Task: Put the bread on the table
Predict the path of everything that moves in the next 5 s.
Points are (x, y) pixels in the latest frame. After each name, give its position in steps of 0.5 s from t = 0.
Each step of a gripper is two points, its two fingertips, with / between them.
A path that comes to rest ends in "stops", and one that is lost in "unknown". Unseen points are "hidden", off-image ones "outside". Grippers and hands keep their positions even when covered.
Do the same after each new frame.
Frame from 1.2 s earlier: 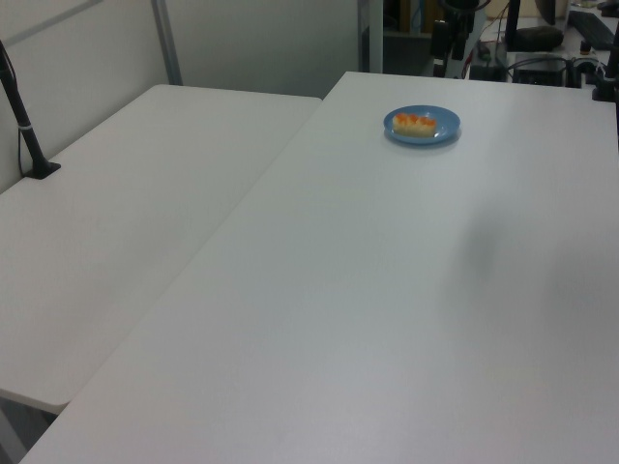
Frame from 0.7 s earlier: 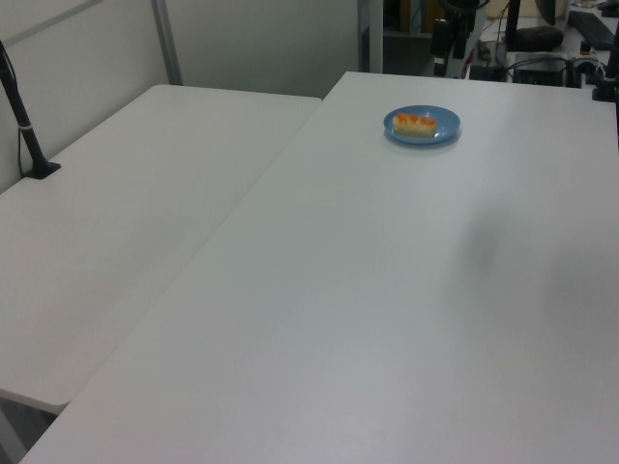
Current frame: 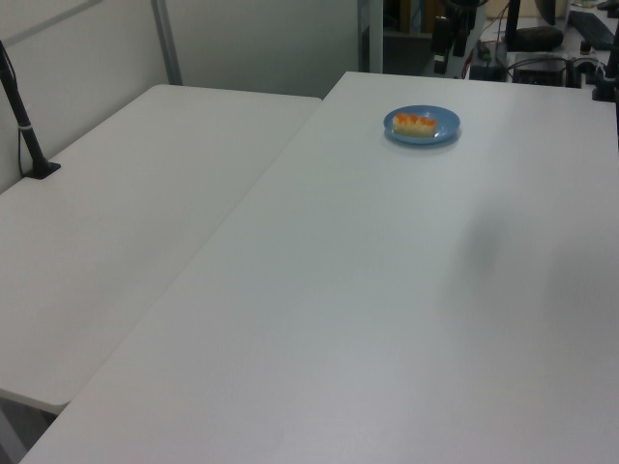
yellow bread with orange top: (415, 126) (415, 126) (415, 126) (415, 126) (415, 126) (415, 126) (415, 126) (415, 125) (423, 119) (465, 98) (505, 112)
gripper: (456, 56)/(439, 72) (456, 56)/(440, 72) (456, 56)/(440, 72) (461, 56)/(446, 73) (452, 60)/(434, 78) (437, 90)/(418, 107) (437, 106)/(418, 121) (432, 121)/(422, 130) (428, 119)/(426, 121) (477, 93)/(475, 95) (518, 104)/(517, 107)

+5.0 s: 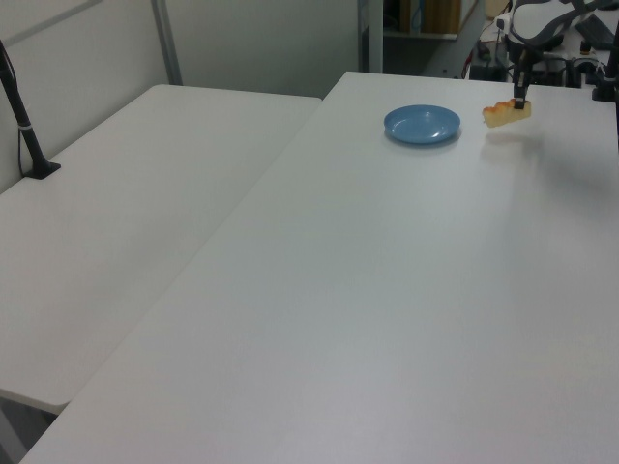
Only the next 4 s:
yellow bread with orange top: (507, 113) (516, 121) (515, 128) stops
gripper: (519, 105)/(518, 107) (528, 115)/(527, 119) (530, 109)/(528, 126) (543, 87)/(537, 102) (520, 52)/(501, 59) (486, 52)/(463, 58) (472, 56)/(457, 69) (465, 58)/(455, 73) (475, 44)/(457, 58)

